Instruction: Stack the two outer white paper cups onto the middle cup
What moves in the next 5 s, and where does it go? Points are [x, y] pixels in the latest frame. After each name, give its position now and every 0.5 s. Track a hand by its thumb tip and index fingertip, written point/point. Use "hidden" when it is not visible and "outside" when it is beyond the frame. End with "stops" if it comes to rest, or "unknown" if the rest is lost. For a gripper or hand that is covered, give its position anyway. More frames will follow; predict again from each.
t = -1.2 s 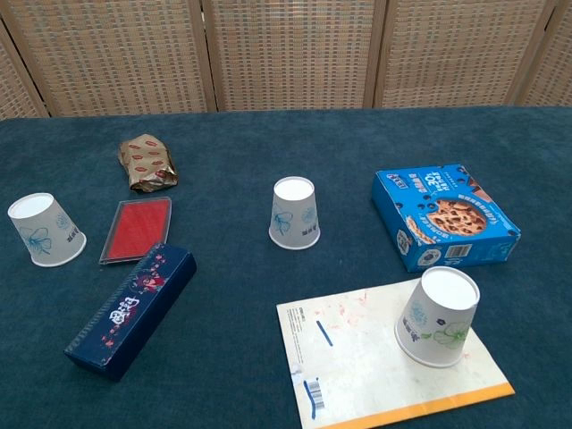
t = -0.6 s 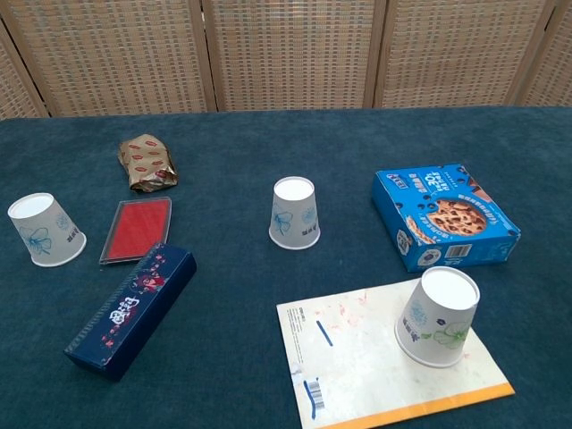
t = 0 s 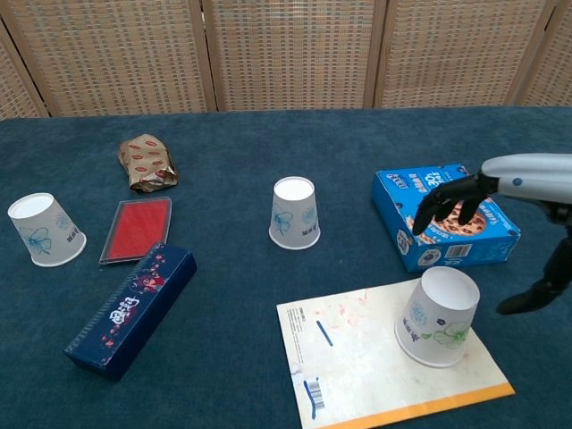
white paper cup with green flower: [436, 317] [436, 317] [407, 258] [353, 176] [315, 166] [300, 175] [294, 207] stops
left robot hand: outside outside outside outside outside outside outside outside [0, 228]/[57, 129] [9, 229]/[53, 156] [27, 226]/[49, 193]
right robot hand: [498, 310]/[416, 233] [459, 324]/[405, 272] [417, 256]/[386, 224] [357, 169]/[335, 142] [311, 158]/[296, 136] [296, 165]/[275, 130] [307, 177]/[254, 89] [446, 169]/[385, 60] outside outside outside

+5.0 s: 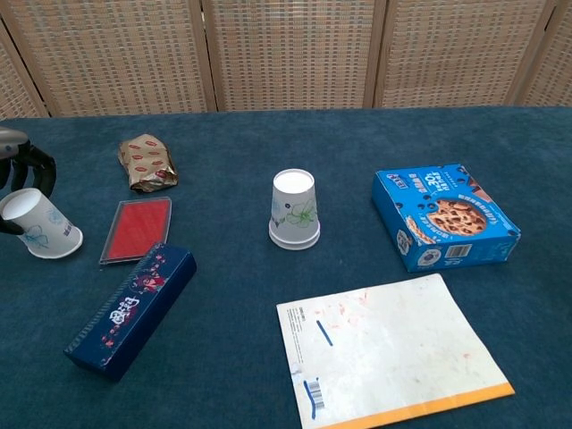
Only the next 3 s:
white paper cup with blue flower: [42, 224] [95, 143] [247, 113] [288, 145] [295, 173] [295, 197] [294, 203]
left robot hand: [23, 231]/[46, 198] [76, 149]/[96, 114] [227, 116]/[252, 81] [271, 147]/[297, 114] [282, 165]/[320, 131] [271, 148]/[328, 75] [71, 129]/[97, 34]

